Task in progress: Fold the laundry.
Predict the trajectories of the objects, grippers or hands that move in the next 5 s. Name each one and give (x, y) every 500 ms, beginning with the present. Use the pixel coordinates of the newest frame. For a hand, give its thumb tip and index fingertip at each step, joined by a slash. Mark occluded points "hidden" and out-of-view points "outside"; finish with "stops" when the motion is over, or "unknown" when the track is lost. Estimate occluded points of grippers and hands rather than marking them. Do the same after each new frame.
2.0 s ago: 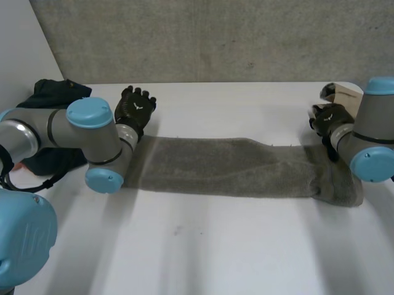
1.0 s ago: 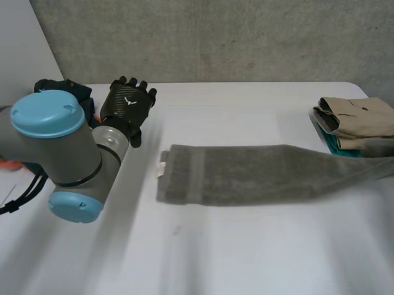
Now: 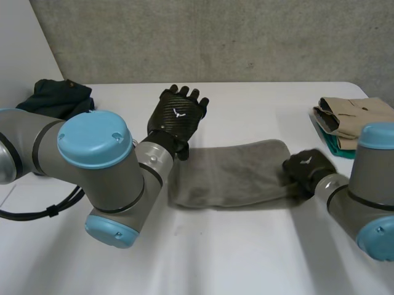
gray towel: (233, 175) (209, 180) (212, 182) (212, 182) (213, 183) (211, 183) (238, 153) (312, 79) (347, 63) (356, 87) (364, 110)
left hand: (183, 158)/(206, 100) (156, 147)/(170, 85) (187, 219)/(198, 165) (183, 158)/(198, 97) (182, 200)/(183, 151) (199, 168)/(224, 107) (225, 154)/(271, 81) (224, 128)/(272, 47) (207, 94)/(252, 26) (178, 55)/(218, 13) (150, 17)/(185, 0)
right hand: (295, 192)/(285, 172) (196, 218)/(160, 179) (233, 202)/(215, 157) (251, 181)/(227, 132) (238, 195)/(219, 154) (245, 196)/(220, 150) (254, 183)/(234, 141) (317, 91)/(309, 62) outside outside outside

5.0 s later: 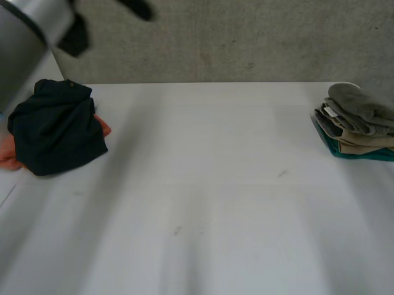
dark navy shorts: (57, 128) (58, 127) (60, 126) (61, 124) (76, 112) (149, 99) (208, 194) (211, 195) (169, 40) (203, 119) (232, 170)
left hand: (150, 17)/(185, 0) (62, 120)/(69, 86) (63, 122)/(71, 92) (65, 125)/(74, 98) (80, 110)/(89, 87) (131, 54)/(148, 26) (154, 126)/(185, 79) (167, 146)/(178, 127) (225, 52)/(234, 25) (207, 122)/(222, 84) (181, 160)/(200, 117)
right hand: outside (276, 186)/(249, 135) (288, 182)/(262, 130) (299, 178)/(275, 125) (305, 178)/(282, 125) (309, 175)/(287, 122) (317, 173)/(295, 119) (314, 181)/(292, 128) (319, 173)/(298, 119) (319, 197)/(296, 142) (323, 194)/(301, 142)

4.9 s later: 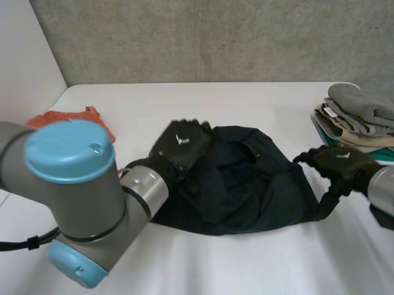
dark navy shorts: (231, 183) (236, 118) (225, 138) (215, 200) (215, 200) (211, 160) (208, 154) (206, 156) (204, 156) (204, 159) (200, 165)
left hand: (192, 178)/(213, 132) (137, 86)/(149, 55) (123, 55)/(135, 28) (141, 95)/(145, 40) (183, 254)/(199, 204) (154, 173)/(167, 133) (136, 127)/(147, 103) (130, 146)/(141, 117) (124, 176)/(138, 137) (127, 183)/(151, 134) (132, 196)/(149, 146)
right hand: (318, 217)/(294, 160) (343, 103)/(329, 70) (332, 55)/(317, 31) (247, 101)/(231, 44) (293, 235)/(258, 182) (317, 163)/(295, 133) (293, 114)/(280, 99) (282, 140)/(269, 123) (278, 179)/(264, 158) (277, 206)/(259, 183) (278, 208)/(261, 184)

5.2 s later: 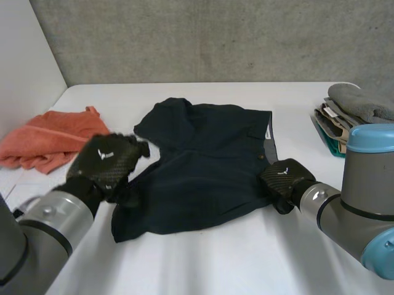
dark navy shorts: (198, 167) (200, 165) (209, 173) (228, 175) (236, 157) (234, 159) (235, 165) (236, 171) (237, 174) (235, 170) (234, 166)
left hand: (134, 202)/(148, 151) (128, 200)/(141, 164) (135, 186)/(148, 157) (169, 147)/(184, 108) (193, 122)/(215, 70) (192, 135)/(217, 83) (203, 152)/(223, 101) (213, 170)/(228, 118) (222, 179)/(240, 125) (227, 177)/(262, 114) (233, 174)/(284, 103)
right hand: (278, 209)/(262, 184) (289, 202)/(270, 177) (300, 197)/(280, 173) (305, 171)/(289, 142) (298, 163)/(286, 120) (290, 202)/(279, 155) (282, 194)/(271, 146) (274, 185)/(263, 136) (266, 180)/(255, 133) (257, 182)/(247, 141) (248, 184)/(239, 149)

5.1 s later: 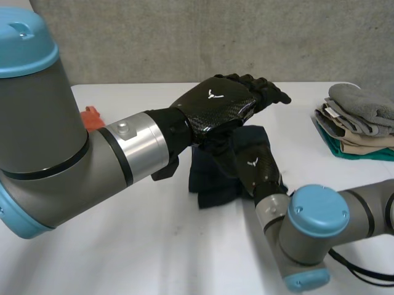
dark navy shorts: (234, 165) (308, 95) (377, 90) (376, 96) stops
orange towel: (54, 140) hidden hidden hidden (54, 140) (54, 138) (101, 151) (195, 179) (195, 183) (196, 181) (167, 134)
left hand: (234, 174)/(289, 101) (238, 139)/(297, 50) (243, 131)/(298, 37) (245, 140)/(299, 50) (148, 69)/(190, 20) (70, 75)/(89, 51) (102, 153)/(110, 118) (183, 212)/(198, 160) (130, 251)/(150, 195) (145, 226)/(156, 203) (103, 54)/(105, 38)
right hand: (246, 184)/(237, 151) (280, 108)/(271, 71) outside outside (337, 50)/(329, 0) (308, 128)/(287, 79) (289, 200)/(257, 149) (302, 193)/(277, 139) (279, 229)/(252, 173) (280, 229)/(255, 175) (244, 205)/(232, 152)

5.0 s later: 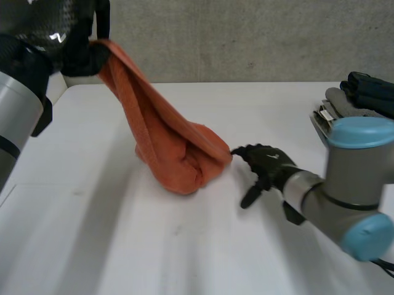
orange towel: (167, 134) (145, 95) (145, 121) (144, 115) (135, 120) (123, 115) (129, 109) (159, 112) (188, 116) (209, 128) (212, 143)
left hand: (103, 54)/(105, 38) outside (48, 0)/(58, 0) outside outside (20, 0)/(31, 0) outside outside outside (86, 121)/(89, 108) (81, 125)/(83, 112)
right hand: (244, 205)/(232, 152) (271, 104)/(267, 90) (274, 167)/(253, 119) (255, 140)/(229, 107) (267, 117)/(245, 88) (264, 136)/(239, 104) (253, 138)/(242, 122) (269, 140)/(257, 122) (286, 143)/(272, 123) (299, 154)/(281, 126) (305, 168)/(281, 130)

